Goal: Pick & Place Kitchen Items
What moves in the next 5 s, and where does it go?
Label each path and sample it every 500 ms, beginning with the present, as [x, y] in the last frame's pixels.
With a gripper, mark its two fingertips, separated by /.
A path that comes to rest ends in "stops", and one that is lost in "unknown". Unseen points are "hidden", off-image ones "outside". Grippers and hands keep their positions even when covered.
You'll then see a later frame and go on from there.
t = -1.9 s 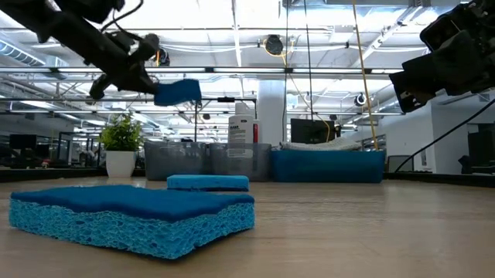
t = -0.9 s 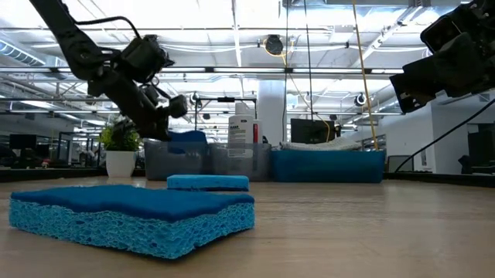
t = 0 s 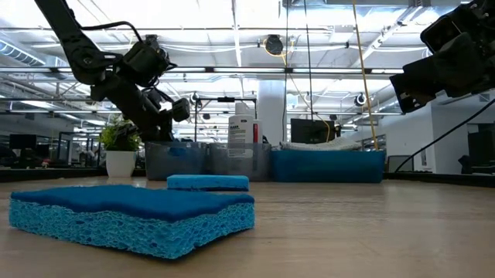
blue sponge: [186, 153] [184, 163] [184, 163] [184, 163] [184, 163] [184, 163] [184, 163] [184, 163] hidden hidden hidden
robot's left gripper: [175, 143]/[177, 142] [184, 132]/[196, 127] [214, 90]/[222, 75] [215, 90]/[219, 65] [210, 83]/[212, 51] [200, 119]/[203, 106] [206, 162]/[210, 160] [205, 178]/[210, 182] [195, 186]/[193, 193] [195, 185]/[196, 192] [203, 180]/[211, 181]

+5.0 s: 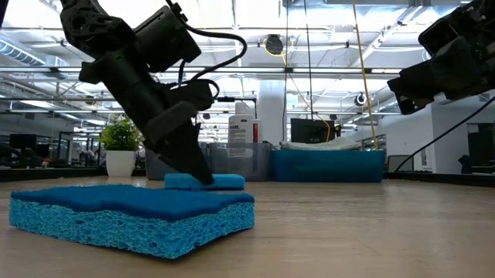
robot's left gripper: [203, 180]/[211, 181] [206, 178]/[212, 178] [199, 183]/[200, 187] [198, 183]/[198, 188] [200, 179]/[206, 183] stops

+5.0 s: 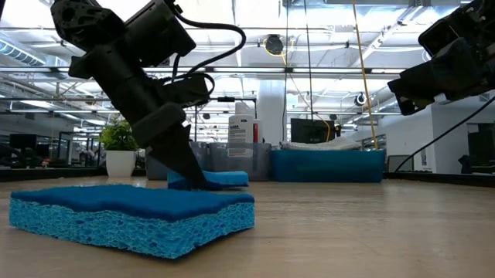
blue sponge: [207, 181] [210, 178] [213, 162] [216, 136] [216, 95] [215, 74] [204, 63] [187, 52] [174, 52] [157, 62] [149, 66]
robot's left gripper: [200, 181]/[202, 183] [204, 176]/[207, 178] [210, 162]/[212, 162] [211, 140]/[213, 137] [212, 97]/[213, 88] [211, 82]/[212, 71] [203, 67]/[202, 54] [186, 60]/[184, 48] [171, 62]/[169, 51] [156, 73]/[151, 60] [149, 75]/[143, 61]

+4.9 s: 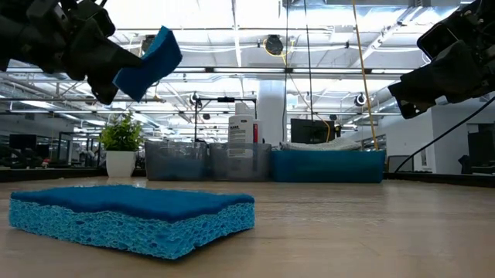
blue sponge: [148, 65] [153, 71] [154, 77] [153, 82] [152, 84] [153, 91] [159, 93] [176, 108] [182, 126] [184, 143] [182, 150]
robot's left gripper: [149, 75]/[142, 61] [153, 79]/[150, 67] [154, 83]/[154, 73] [150, 87]/[154, 80] [147, 88]/[153, 82] [149, 95]/[156, 88] [155, 95]/[163, 88] [172, 106]/[182, 102] [176, 137]/[187, 136] [177, 148]/[188, 147] [177, 149]/[188, 147]

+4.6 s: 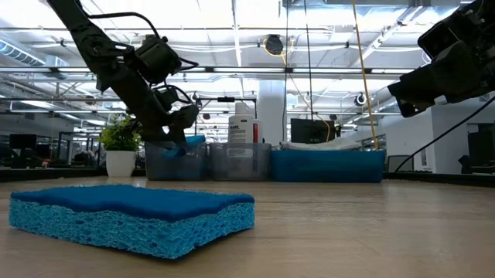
blue sponge: [184, 147] [182, 150] [180, 154] [178, 158] stops
blue sponge with dark scouring pad: [132, 219] [132, 219] [132, 219] [132, 219] [132, 219] [132, 219] [132, 219] [132, 219] [132, 219] [145, 211] [166, 195]
robot's left gripper: [177, 148]/[188, 147] [177, 149]/[188, 147] [174, 149]/[192, 146] [179, 141]/[199, 137] [196, 103]/[212, 91] [212, 62]/[219, 38] [211, 12]/outside outside [158, 55]/outside [154, 196]/[102, 197] [152, 201]/[133, 207]

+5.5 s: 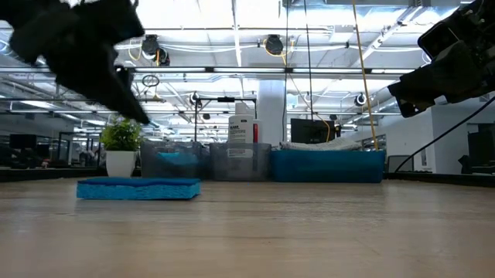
blue sponge with dark scouring pad: [138, 188] [138, 188] [139, 188] [139, 188] [139, 188] [140, 188] [141, 188] [140, 187] [138, 186] [145, 176] [157, 130]
robot's left gripper: [150, 124]/[142, 121] [191, 61]/[189, 29] outside [165, 84]/[145, 71] [159, 163]/[134, 175] [163, 192]/[141, 204] [162, 196]/[143, 208] [163, 197]/[146, 206] [161, 199]/[148, 206] [161, 187]/[153, 190] [172, 144]/[165, 140]

